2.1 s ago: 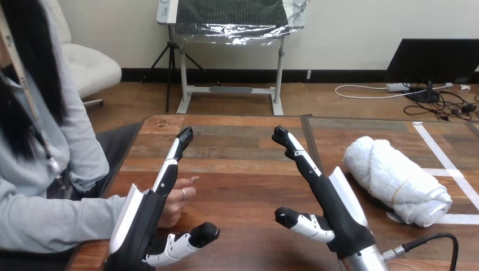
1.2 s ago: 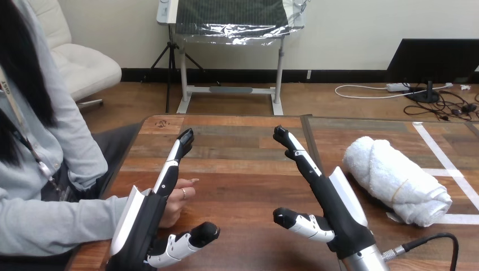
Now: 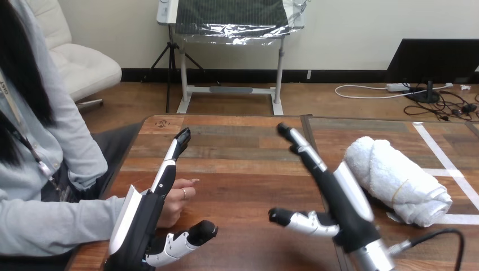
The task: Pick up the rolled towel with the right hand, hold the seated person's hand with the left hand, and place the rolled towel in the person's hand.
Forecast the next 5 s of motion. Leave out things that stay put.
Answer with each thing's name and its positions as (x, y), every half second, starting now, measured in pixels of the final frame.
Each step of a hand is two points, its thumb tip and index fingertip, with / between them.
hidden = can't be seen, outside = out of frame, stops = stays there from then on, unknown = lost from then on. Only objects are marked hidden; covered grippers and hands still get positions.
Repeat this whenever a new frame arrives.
left robot hand: (216, 228)/(188, 129) (217, 228)/(191, 130) (219, 228)/(194, 130) (221, 229)/(195, 129) (222, 230)/(194, 129) (220, 229)/(192, 128) (219, 230)/(191, 128) (219, 232)/(190, 127) (219, 236)/(189, 128) (218, 241)/(188, 129) (218, 245)/(185, 130)
right robot hand: (270, 214)/(279, 125) (292, 178)/(313, 95) (320, 134)/(352, 58) (341, 94)/(388, 22) (353, 72)/(403, 7) (356, 77)/(407, 23) (361, 97)/(411, 50) (366, 121)/(415, 79) (367, 137)/(417, 100) (362, 155)/(411, 122) (350, 177)/(397, 144)

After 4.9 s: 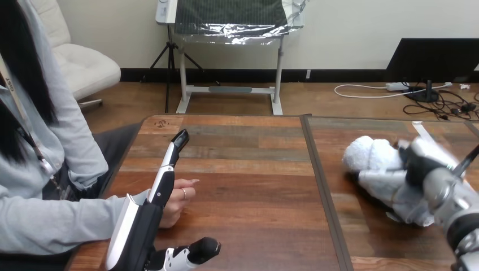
rolled white towel: (397, 180) (394, 182) (393, 182) (391, 183) (388, 184) (387, 186) (386, 183) (385, 180) (380, 175) (360, 166) (341, 161)
left robot hand: (218, 245)/(186, 130) (218, 249)/(185, 132) (218, 254)/(185, 133) (216, 262)/(181, 132) (215, 265)/(180, 136) (212, 265)/(177, 136) (212, 264)/(178, 137) (212, 264)/(178, 137) (213, 263)/(182, 140) (223, 265)/(196, 150) (233, 268)/(207, 159)
right robot hand: (350, 177)/(397, 144) (349, 182)/(395, 149) (349, 186)/(394, 153) (352, 191)/(393, 156) (359, 200)/(389, 160) (361, 204)/(385, 162) (359, 196)/(384, 159) (356, 187)/(383, 156) (350, 177)/(377, 151) (332, 166)/(357, 144) (315, 159)/(340, 139)

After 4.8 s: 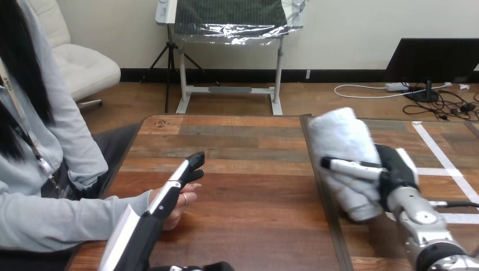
rolled white towel: (347, 163) (333, 159) (328, 153) (324, 148) (322, 146) (320, 143) (319, 140) (320, 134) (321, 128) (322, 121) (323, 118)
left robot hand: (230, 268)/(203, 154) (236, 268)/(211, 164) (217, 261)/(201, 162) (198, 250)/(190, 156) (179, 225)/(177, 133) (161, 200)/(164, 111) (154, 199)/(160, 116) (154, 216)/(160, 140) (153, 232)/(160, 161) (150, 244)/(159, 176) (149, 251)/(158, 186)
right robot hand: (321, 162)/(347, 141) (308, 156)/(333, 136) (304, 151)/(330, 131) (301, 146)/(327, 127) (299, 144)/(325, 125) (297, 143)/(323, 122) (298, 139)/(322, 119) (298, 135)/(323, 113) (299, 129)/(324, 107) (300, 123)/(326, 100) (301, 121)/(327, 97)
person's hand: (200, 185)/(195, 198) (200, 185)/(195, 198) (200, 185)/(195, 198) (201, 185)/(195, 198) (201, 185)/(195, 198) (201, 185)/(195, 198) (202, 185)/(195, 198) (203, 186)/(196, 199) (205, 188)/(198, 201) (208, 192)/(200, 204) (211, 198)/(202, 208)

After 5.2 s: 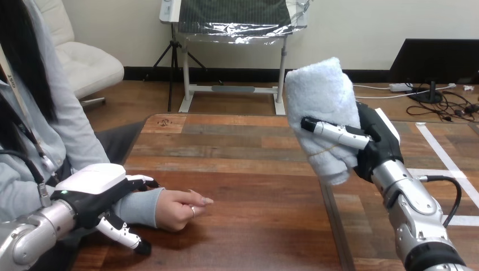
rolled white towel: (324, 119) (327, 122) (329, 123) (328, 123) (326, 123) (321, 133) (315, 144) (309, 155) (305, 163) (300, 170) (290, 174)
left robot hand: (149, 251)/(158, 186) (150, 251)/(159, 186) (150, 252)/(159, 189) (154, 246)/(160, 189) (157, 240)/(162, 189) (159, 239)/(164, 190) (159, 240)/(165, 190) (161, 241)/(167, 191) (162, 241)/(169, 191) (164, 239)/(171, 189) (168, 234)/(174, 184)
right robot hand: (302, 122)/(328, 98) (305, 125)/(331, 101) (308, 125)/(333, 102) (306, 126)/(331, 102) (304, 127)/(330, 103) (299, 136)/(325, 112) (294, 147)/(319, 123) (289, 158)/(313, 134) (284, 165)/(308, 141) (279, 174)/(302, 148) (268, 180)/(290, 151)
person's hand: (212, 201)/(203, 210) (213, 204)/(204, 213) (213, 206)/(204, 214) (216, 207)/(206, 216) (218, 209)/(208, 218) (219, 203)/(217, 217) (220, 195)/(227, 216) (220, 189)/(237, 215) (220, 186)/(243, 218) (222, 185)/(246, 218) (223, 180)/(249, 209)

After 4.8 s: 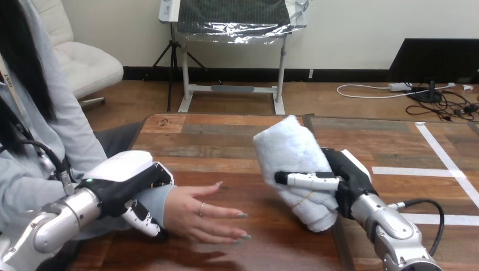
rolled white towel: (296, 173) (281, 175) (265, 177) (261, 180) (257, 180) (255, 180) (256, 181) stops
left robot hand: (165, 238)/(172, 188) (173, 229)/(178, 178) (180, 219)/(183, 168) (182, 215)/(182, 162) (184, 216)/(181, 161) (186, 216)/(181, 161) (189, 215)/(183, 159) (191, 212)/(186, 157) (193, 209)/(190, 154) (195, 207)/(195, 151) (201, 203)/(205, 146)
right robot hand: (275, 177)/(297, 150) (259, 184)/(280, 153) (242, 190)/(262, 155) (239, 190)/(258, 156) (235, 195)/(253, 156) stops
person's hand: (222, 183)/(248, 216) (225, 175)/(252, 199) (228, 168)/(256, 182) (223, 156)/(257, 160) (219, 153)/(255, 151) (217, 153)/(253, 149) (219, 153)/(256, 150) (220, 152)/(256, 150) (221, 152)/(257, 150) (222, 151)/(258, 150) (224, 149)/(260, 149)

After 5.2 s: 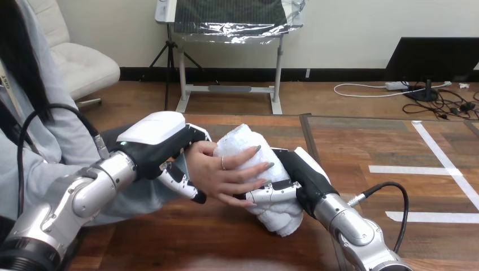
rolled white towel: (260, 180) (260, 177) (258, 180) (255, 182) (247, 183) (236, 176) (234, 171) (237, 165) (236, 161) (229, 151) (222, 140)
left robot hand: (204, 200)/(210, 143) (214, 195)/(212, 138) (215, 192)/(216, 125) (217, 188)/(219, 111) (214, 193)/(215, 111) (210, 199)/(206, 117) (209, 203)/(201, 120) (212, 210)/(202, 124) (216, 216)/(200, 128) (222, 218)/(199, 125) (230, 222)/(202, 119)
right robot hand: (234, 195)/(254, 156) (234, 187)/(255, 151) (235, 182)/(255, 150) (236, 177)/(255, 148) (237, 174)/(251, 148) (239, 169)/(247, 149) (244, 163)/(250, 147) (252, 158)/(257, 144) (261, 157)/(263, 137) (270, 155)/(264, 121) (277, 154)/(261, 111)
person's hand: (225, 147)/(260, 147) (225, 142)/(263, 141) (222, 141)/(254, 139) (220, 140)/(246, 137) (212, 140)/(237, 136) (204, 133)/(233, 130) (204, 131)/(236, 129) (212, 133)/(244, 137) (215, 136)/(247, 146) (213, 131)/(245, 145) (211, 121)/(242, 134)

